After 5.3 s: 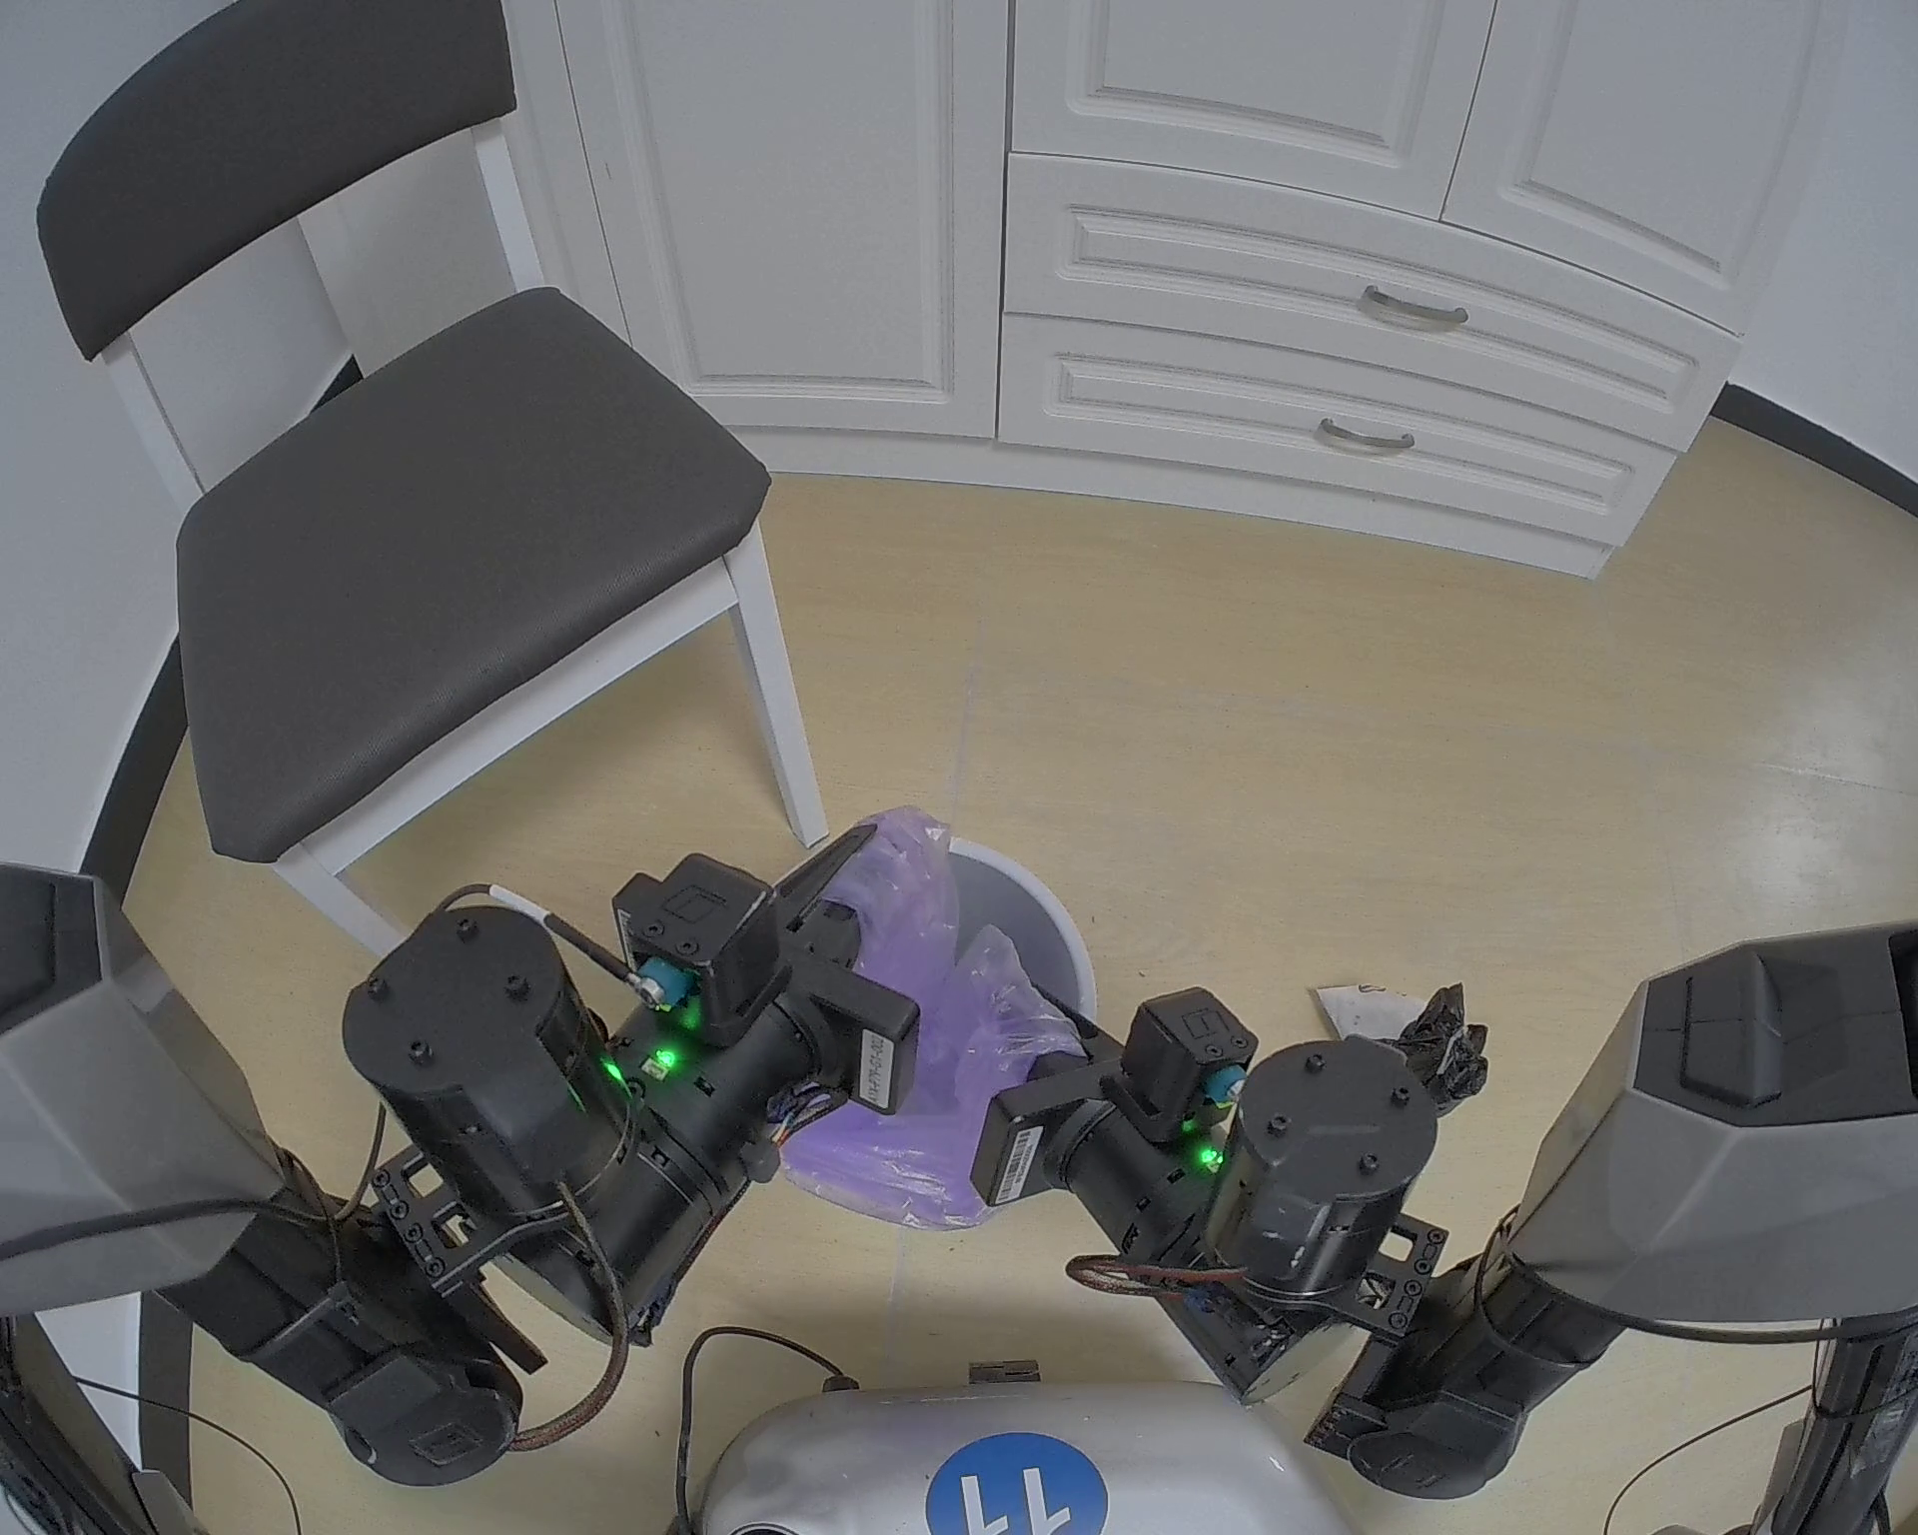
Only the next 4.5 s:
purple plastic bag: [920, 1040] [925, 1029] [935, 1025] [940, 1018] [937, 1007] [943, 1001] [955, 993] [964, 1010] [961, 1053] [949, 1094]
robot's left gripper: [868, 840]/[880, 845] [848, 814]/[860, 817] [884, 848]/[894, 851] [808, 832]/[817, 835] [687, 819]/[696, 821] [661, 818]/[669, 820] [648, 839]/[657, 842] [639, 854]/[647, 857] [606, 900]/[613, 904] [592, 945]/[598, 950]
robot's right gripper: [1003, 991]/[1013, 988] [1037, 972]/[1046, 971] [1051, 983]/[1060, 982] [1087, 958]/[1095, 957] [1200, 954]/[1208, 952] [1266, 983]/[1273, 980] [1316, 1041]/[1323, 1038] [1321, 1060]/[1328, 1056] [1319, 1146]/[1325, 1141] [1305, 1227]/[1310, 1221]

